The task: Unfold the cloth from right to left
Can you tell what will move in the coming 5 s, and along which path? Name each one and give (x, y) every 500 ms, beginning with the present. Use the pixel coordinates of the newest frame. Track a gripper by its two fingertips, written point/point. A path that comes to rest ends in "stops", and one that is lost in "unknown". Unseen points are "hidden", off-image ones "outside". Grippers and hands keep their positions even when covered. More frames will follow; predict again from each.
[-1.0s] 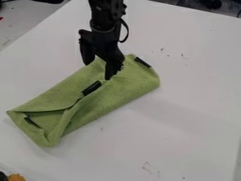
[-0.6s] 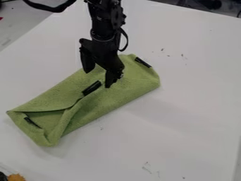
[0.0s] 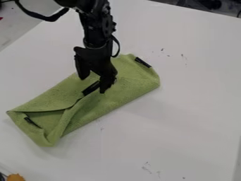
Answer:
black robot gripper: (83, 79)/(102, 93) (86, 80)/(99, 89) (92, 84)/(95, 86) (88, 81)/(93, 84) (84, 77)/(95, 84) (79, 73)/(94, 84) (75, 69)/(93, 83) (79, 72)/(90, 79) (78, 70)/(93, 79) (78, 70)/(92, 79) (82, 74)/(90, 79)

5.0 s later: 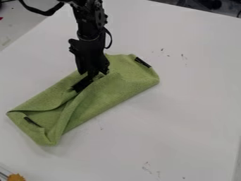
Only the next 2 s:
green cloth: (83, 97) (83, 97) (82, 97) (77, 93) (75, 91)
black robot gripper: (82, 74)/(90, 79) (79, 76)/(94, 83) (85, 81)/(88, 83) (65, 66)/(68, 68) (52, 57)/(55, 59)

